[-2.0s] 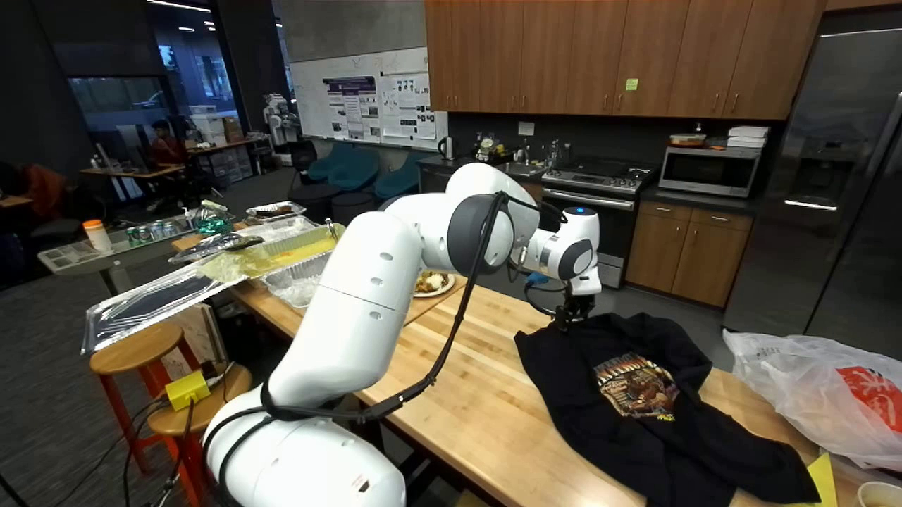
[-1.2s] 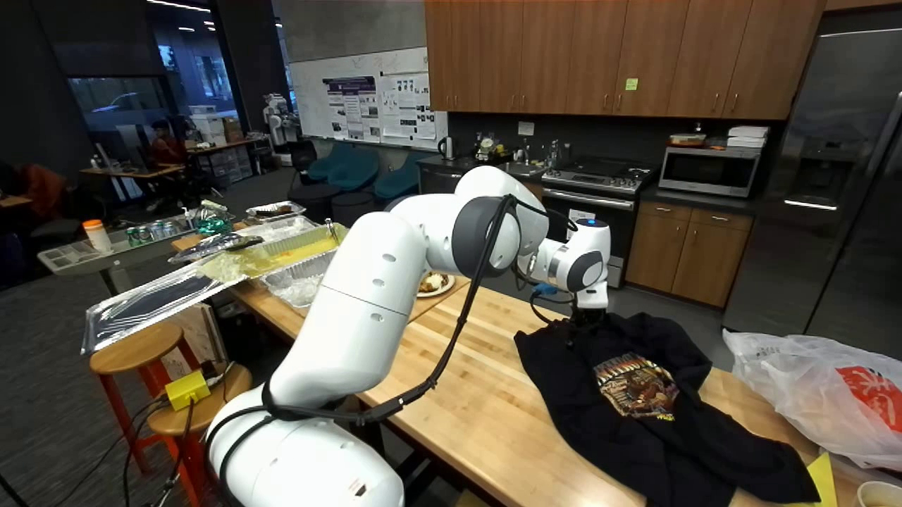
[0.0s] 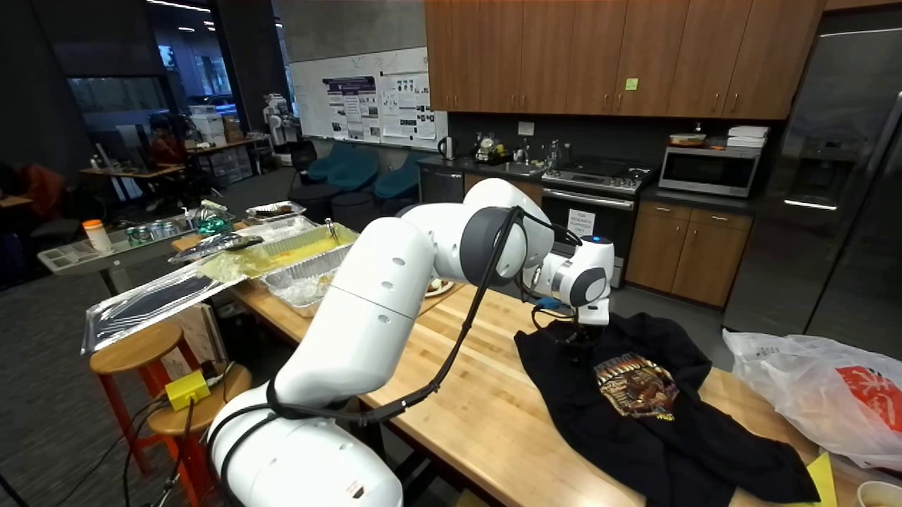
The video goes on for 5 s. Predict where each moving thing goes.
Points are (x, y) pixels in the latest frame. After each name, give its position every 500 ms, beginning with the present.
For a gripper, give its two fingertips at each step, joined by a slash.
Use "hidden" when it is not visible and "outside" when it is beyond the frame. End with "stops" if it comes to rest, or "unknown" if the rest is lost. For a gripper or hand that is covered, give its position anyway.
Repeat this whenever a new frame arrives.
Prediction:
black printed hoodie: (650, 406) (650, 406) (649, 406) (647, 405) (645, 404) (631, 404) (620, 404) stops
gripper: (577, 366)/(588, 359) (573, 349)/(574, 348) (550, 328)/(550, 328) (525, 321)/(525, 320) (494, 319)/(494, 319) (455, 331)/(455, 331) (487, 333)/(487, 327) (538, 327)/(537, 310) (527, 329)/(520, 311) (519, 334)/(512, 316) (503, 335)/(497, 319)

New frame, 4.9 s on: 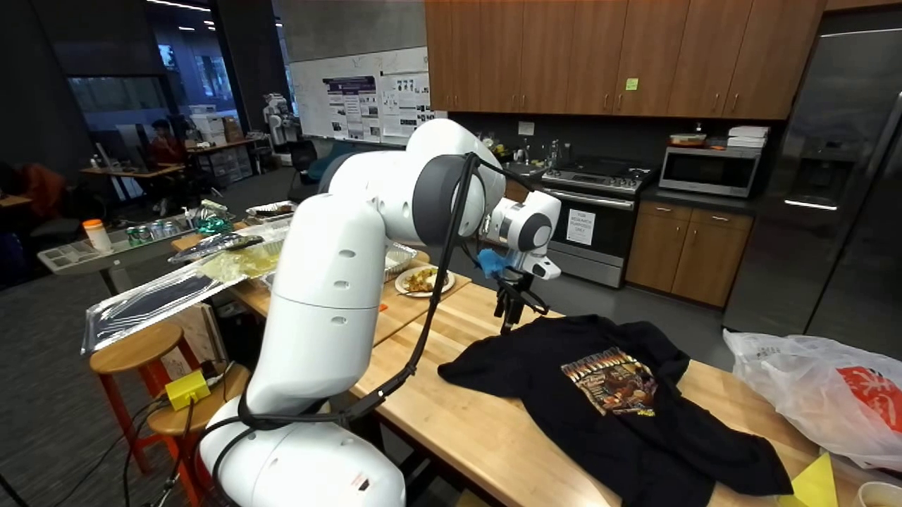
gripper: (504, 334)/(498, 318) (494, 342)/(487, 327) (491, 352)/(484, 338) (487, 364)/(478, 350) (484, 372)/(478, 362) (480, 369)/(479, 367) (467, 365)/(467, 365) (458, 376)/(458, 376) (437, 392)/(437, 392) (435, 399)/(441, 397) (445, 384)/(455, 376)

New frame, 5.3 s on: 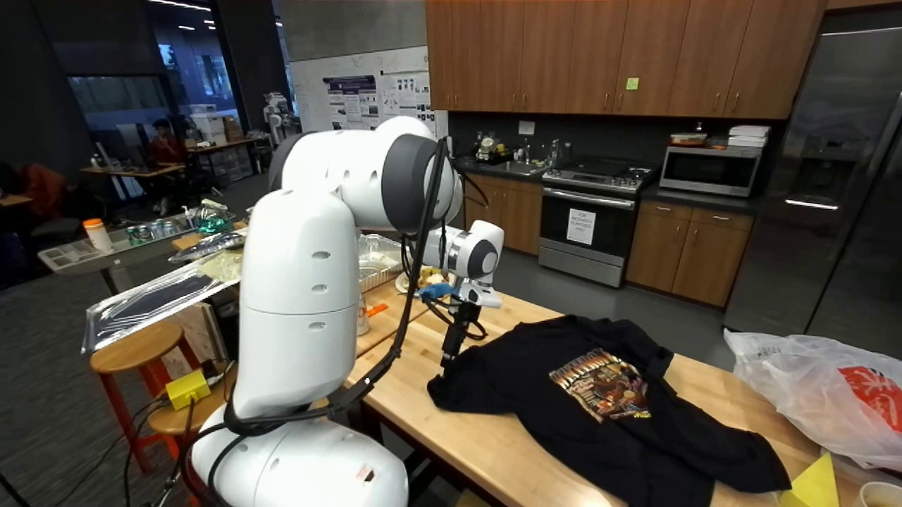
black printed hoodie: (610, 407) (610, 407) (610, 407) (610, 407) (610, 407) (610, 407) (610, 407) (606, 408) (590, 404) (568, 398) (553, 393)
gripper: (446, 368)/(454, 357) (475, 372)/(483, 360) (513, 393)/(525, 377) (544, 413)/(562, 396) (548, 417)/(567, 400) (564, 437)/(582, 420) (553, 430)/(567, 415) (551, 422)/(558, 414) (546, 412)/(546, 412) (522, 395)/(522, 395) (506, 381)/(507, 379)

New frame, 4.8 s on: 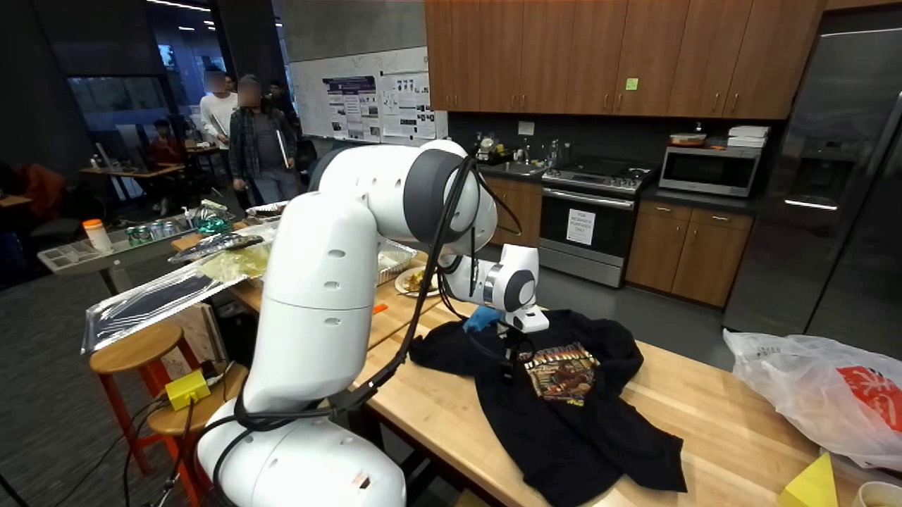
black printed hoodie: (555, 394) (551, 393) (551, 393) (554, 395) (558, 398) (563, 399) (571, 401) (583, 404) (595, 407) stops
gripper: (510, 384)/(510, 384) (518, 382)/(520, 375) (570, 397)/(578, 379) (600, 406)/(614, 390) (629, 428)/(634, 424) (647, 426)/(647, 426) (675, 416)/(675, 416) (735, 427)/(736, 427) (730, 424)/(746, 413) (698, 421)/(726, 403) (688, 418)/(715, 399)

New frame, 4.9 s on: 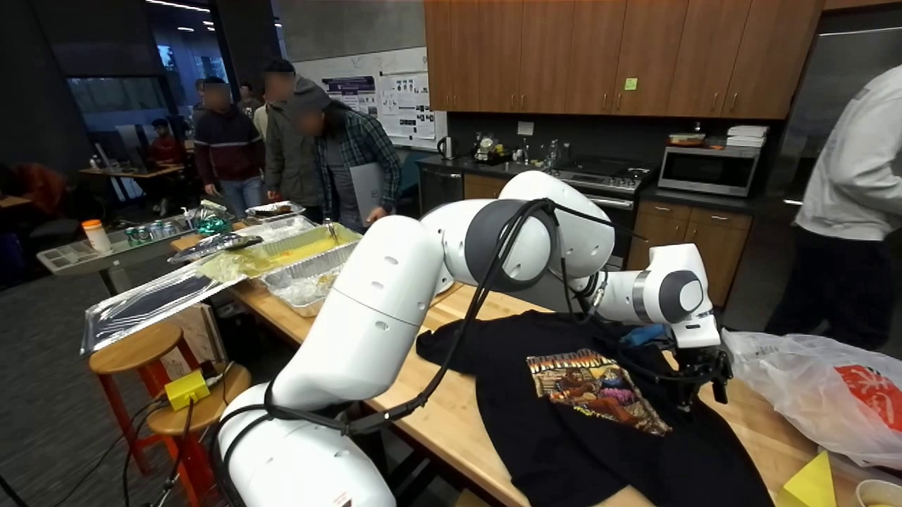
gripper: (695, 421)/(723, 403) (674, 414)/(694, 393) (674, 412)/(692, 389) (660, 386)/(668, 356) (634, 381)/(635, 349) (616, 372)/(616, 341) (570, 364)/(567, 336) (565, 370)/(562, 342) stops

